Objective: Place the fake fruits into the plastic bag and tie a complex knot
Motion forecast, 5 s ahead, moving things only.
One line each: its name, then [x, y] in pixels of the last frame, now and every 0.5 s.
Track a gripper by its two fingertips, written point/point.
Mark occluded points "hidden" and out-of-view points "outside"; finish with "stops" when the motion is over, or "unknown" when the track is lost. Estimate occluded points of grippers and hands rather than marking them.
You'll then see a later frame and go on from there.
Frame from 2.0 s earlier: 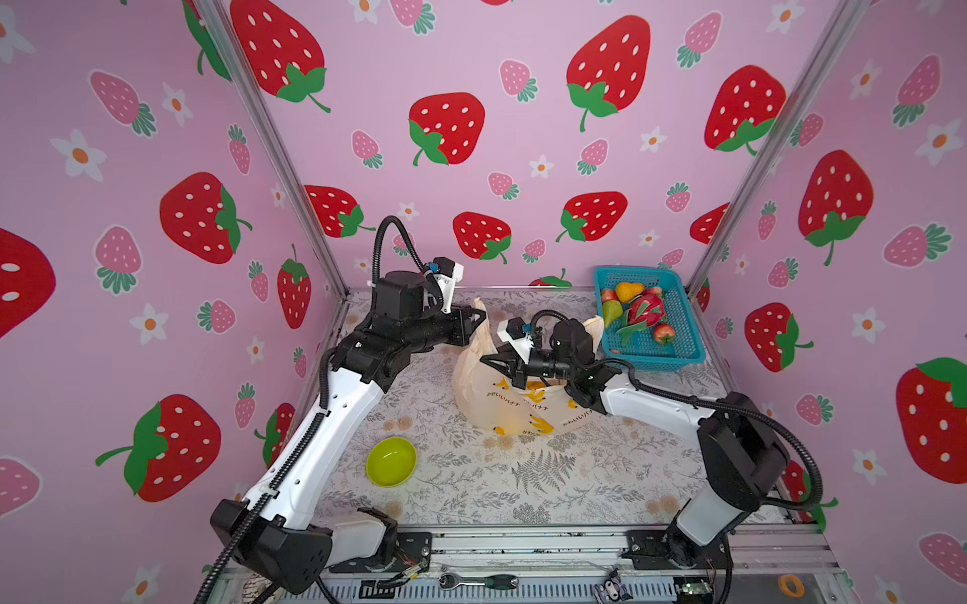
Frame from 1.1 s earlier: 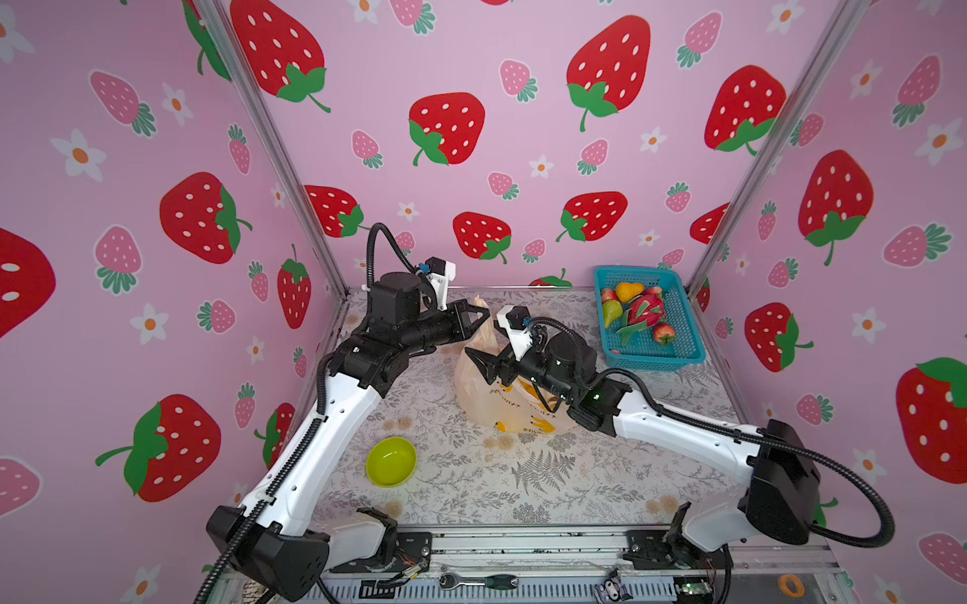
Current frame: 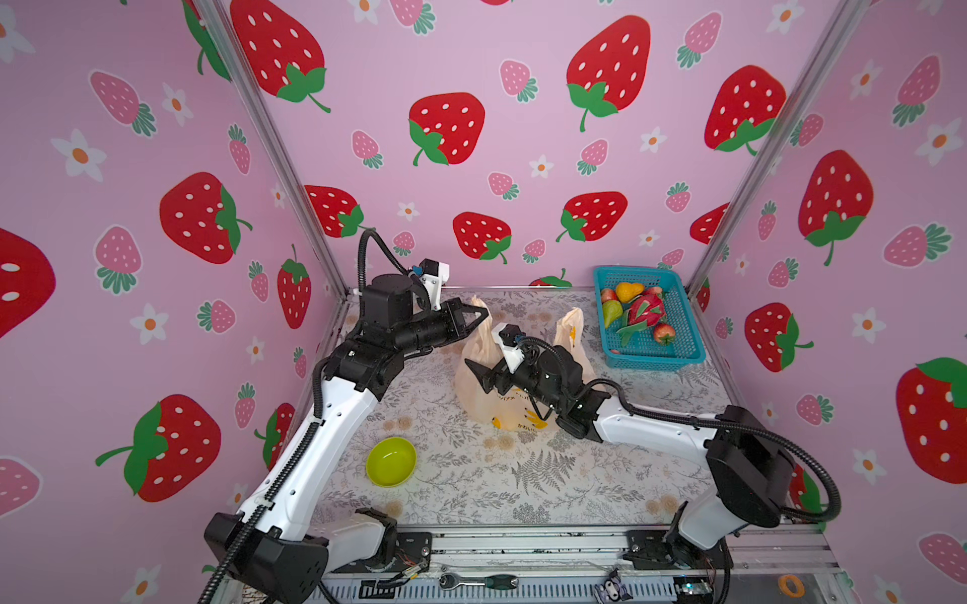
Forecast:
robot's left gripper: [486, 312]/[487, 312] [487, 312]/[487, 312] [486, 313]/[486, 313] [487, 309]/[487, 309] [486, 309]/[486, 309] [483, 309]/[483, 308] [475, 307]/[475, 306] [475, 308]/[475, 308] [474, 308]/[475, 308] [460, 312]/[473, 305] [465, 315]/[487, 315]
robot's right gripper: [468, 359]/[493, 335] [473, 353]/[476, 338] [476, 369]/[480, 355] [458, 347]/[482, 328] [469, 329]/[488, 325] [466, 344]/[497, 332] [472, 339]/[504, 313] [513, 343]/[542, 311] [522, 386]/[532, 370] [534, 356]/[534, 356] [542, 345]/[542, 345]

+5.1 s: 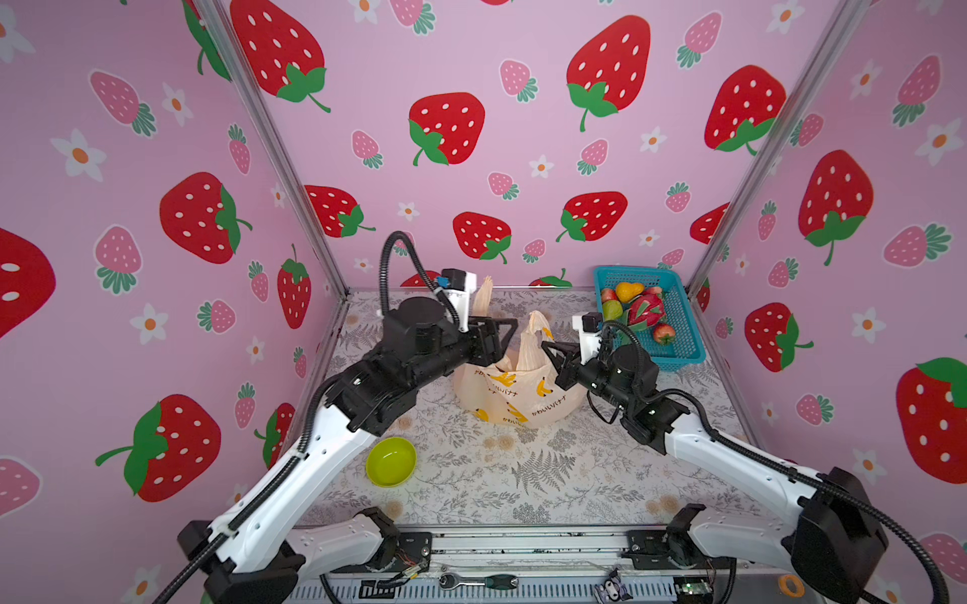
robot's left gripper: [493, 321]/[518, 323] [524, 325]/[554, 330] [545, 325]/[550, 325] [549, 320]/[549, 321] [553, 323]/[553, 323] [550, 326]/[550, 326] [544, 321]/[544, 321] [543, 328]/[543, 328] [545, 324]/[545, 324] [543, 325]/[543, 325] [538, 327]/[538, 327]
robot's right gripper: [543, 344]/[543, 344] [545, 350]/[545, 350] [547, 348]/[549, 347] [532, 367]/[554, 337] [537, 335]/[553, 329] [532, 356]/[558, 339] [521, 358]/[524, 345] [528, 370]/[531, 360] [521, 347]/[544, 333] [533, 340]/[555, 340] [535, 348]/[556, 348]

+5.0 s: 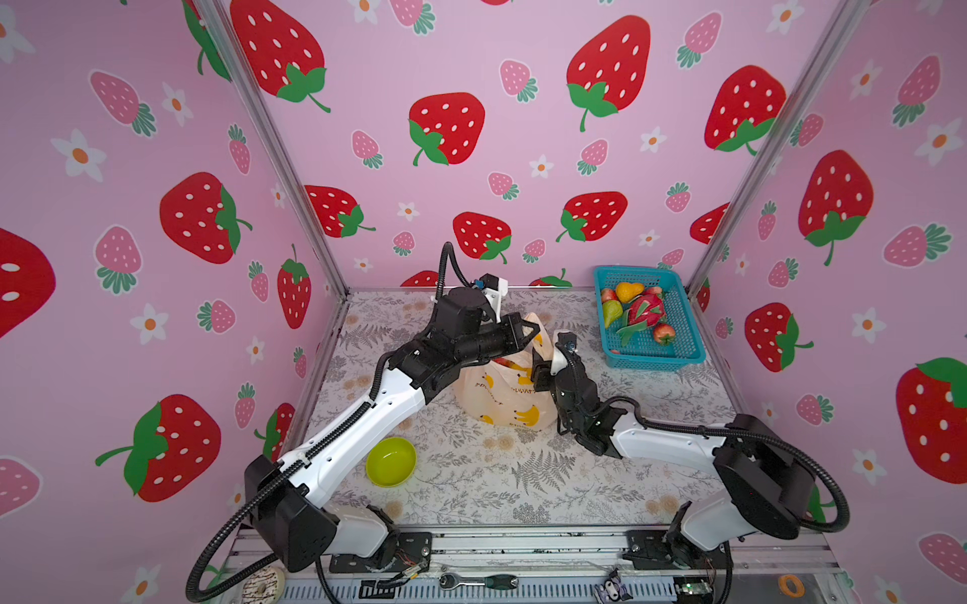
robot's left gripper: [538, 327]/[538, 327] [531, 326]/[531, 326] [530, 323]/[530, 323] [529, 323]/[529, 323] [531, 324]/[531, 324] [530, 323]/[531, 323] [529, 321]/[529, 321] [526, 319]/[533, 316] [489, 329]/[511, 337] [455, 326]/[479, 340] [468, 316]/[481, 331]
robot's right gripper: [535, 348]/[556, 348] [529, 353]/[554, 350] [511, 349]/[543, 333] [531, 363]/[553, 334] [536, 352]/[539, 332] [530, 364]/[528, 353] [528, 363]/[531, 348] [527, 352]/[527, 352] [541, 341]/[541, 341] stops

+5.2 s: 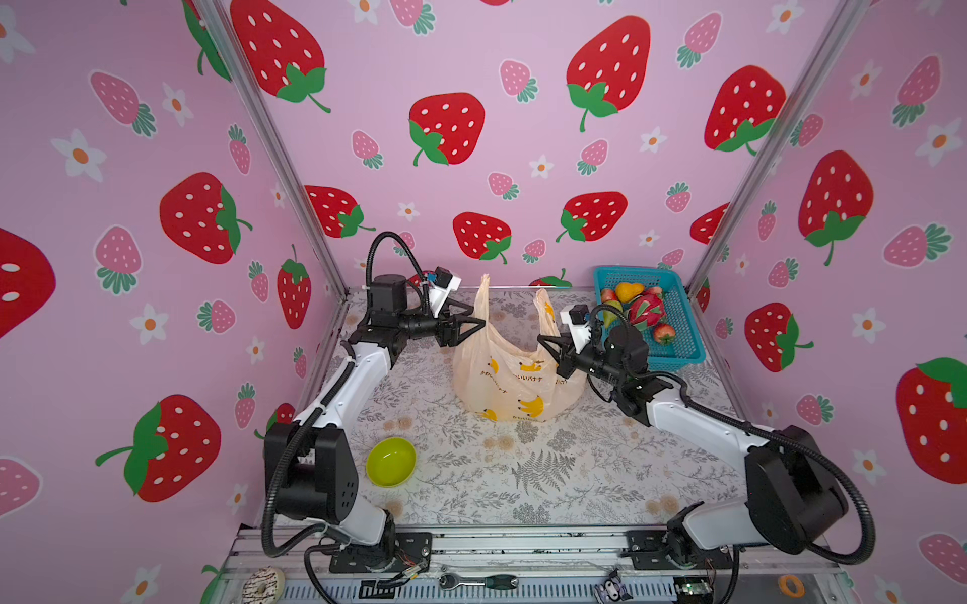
robot's left gripper: [474, 310]/[484, 323] [492, 316]/[494, 321] [491, 308]/[497, 321] [501, 318]/[502, 322] [513, 339]/[513, 340] [516, 348]/[516, 349] stops

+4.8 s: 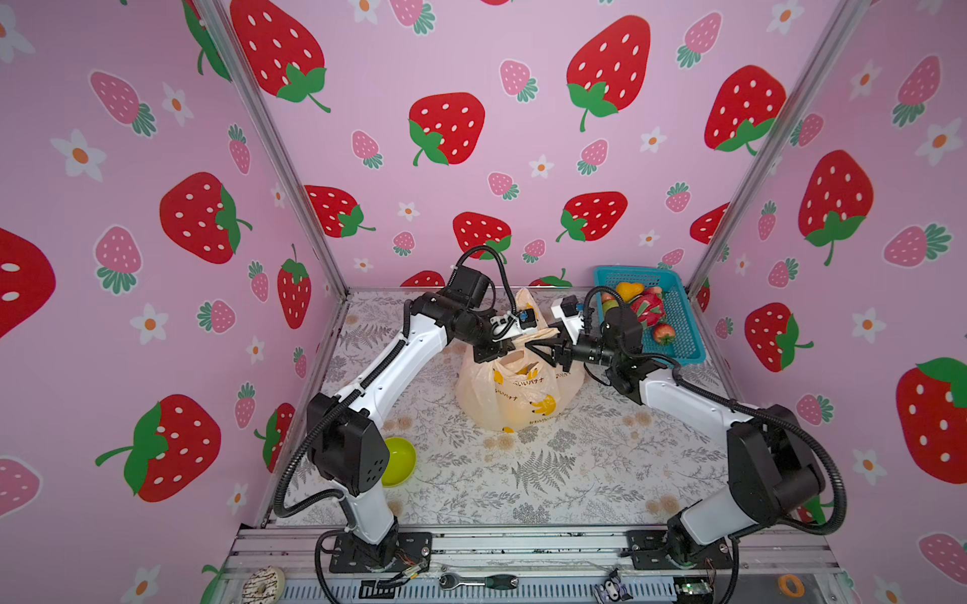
robot's left gripper: [514, 348]/[514, 349] [514, 349]/[514, 349] [513, 350]/[513, 350] [514, 342]/[515, 353] [510, 297]/[523, 318] [534, 306]/[536, 308] [527, 339]/[527, 340] [526, 348]/[526, 349] [525, 352]/[526, 353] [523, 357]/[523, 358] [521, 360]/[522, 360]

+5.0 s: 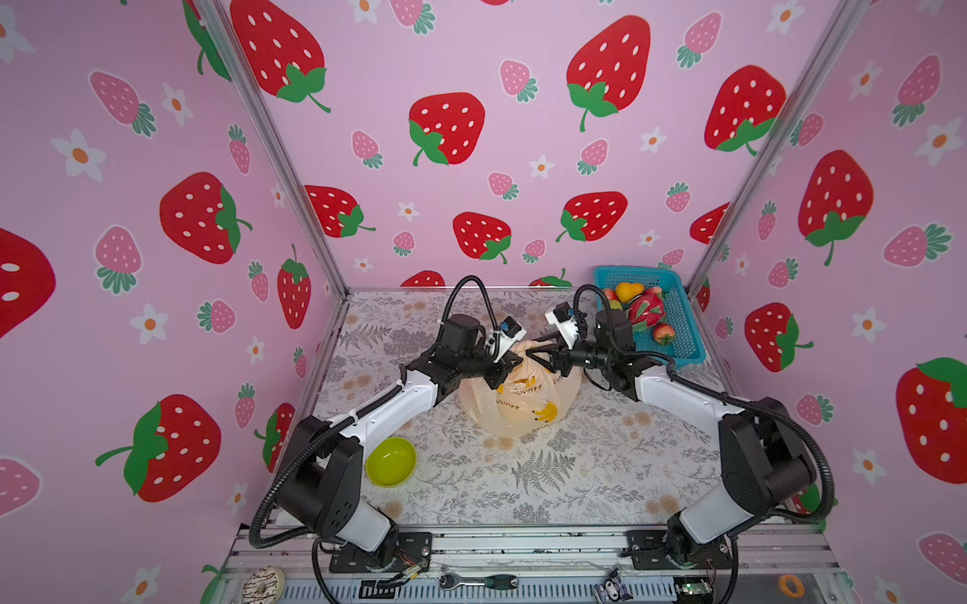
robot's left gripper: [521, 360]/[522, 360] [521, 362]/[521, 362] [515, 356]/[523, 369] [504, 334]/[518, 354] [514, 345]/[523, 360] [514, 354]/[517, 360] [514, 358]/[515, 359] stops

